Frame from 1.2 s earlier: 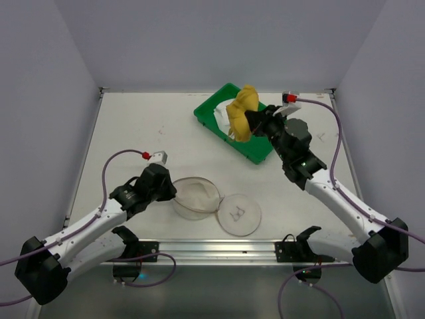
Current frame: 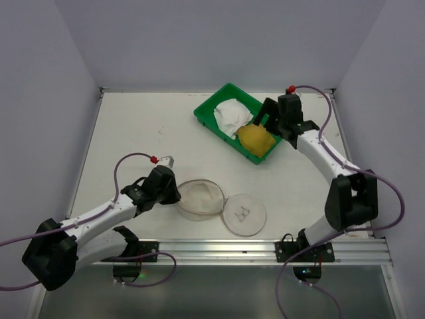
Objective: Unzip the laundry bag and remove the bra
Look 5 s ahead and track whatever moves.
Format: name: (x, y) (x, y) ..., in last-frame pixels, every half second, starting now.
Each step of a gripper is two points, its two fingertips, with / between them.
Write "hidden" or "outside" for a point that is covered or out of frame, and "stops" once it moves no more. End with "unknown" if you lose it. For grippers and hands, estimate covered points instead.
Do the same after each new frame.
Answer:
round white mesh laundry bag: (221, 207) (219, 205) (213, 199) (215, 199) (216, 197) (218, 192) (214, 188) (209, 185) (205, 185) (203, 188) (201, 189)
robot's left gripper: (180, 195)/(180, 195) (181, 187)/(181, 187) (173, 193)/(173, 193) (176, 196)/(176, 195) (177, 194)/(177, 194) (179, 191)/(179, 191) (188, 187)/(188, 187) (191, 188)/(191, 188) (192, 191)/(192, 191) (190, 195)/(191, 194) (178, 199)/(183, 196)
robot's right gripper: (254, 121)/(274, 130) (230, 203)/(249, 206) (217, 186)/(235, 189) (238, 177)/(259, 180) (249, 197)/(262, 199) (259, 191)/(259, 191) (248, 171)/(248, 171) (204, 176)/(204, 176) (186, 179)/(186, 179) (178, 184)/(185, 185) (177, 185)/(185, 187)

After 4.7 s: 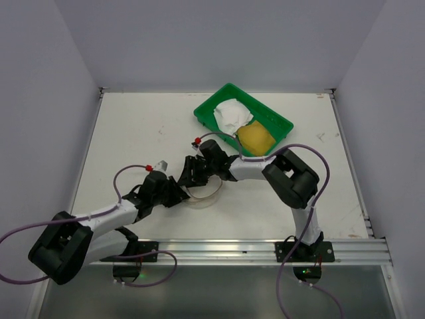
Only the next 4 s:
round white mesh laundry bag: (202, 189) (201, 189) (202, 186) (203, 183) (202, 182) stops
robot's left gripper: (186, 197)/(189, 196) (176, 199)/(180, 198) (182, 196)/(183, 196) (183, 195)/(184, 194) (162, 191)/(173, 186) (130, 157)/(154, 149) (87, 146)/(116, 138) (71, 162)/(101, 154) (77, 162)/(106, 155)
robot's right gripper: (178, 185)/(185, 186) (178, 186)/(184, 187) (179, 188)/(185, 189) (177, 185)/(183, 186) (202, 159)/(217, 159) (297, 134)/(319, 144) (349, 164)/(380, 170) (339, 169)/(370, 170) (338, 172)/(370, 172)

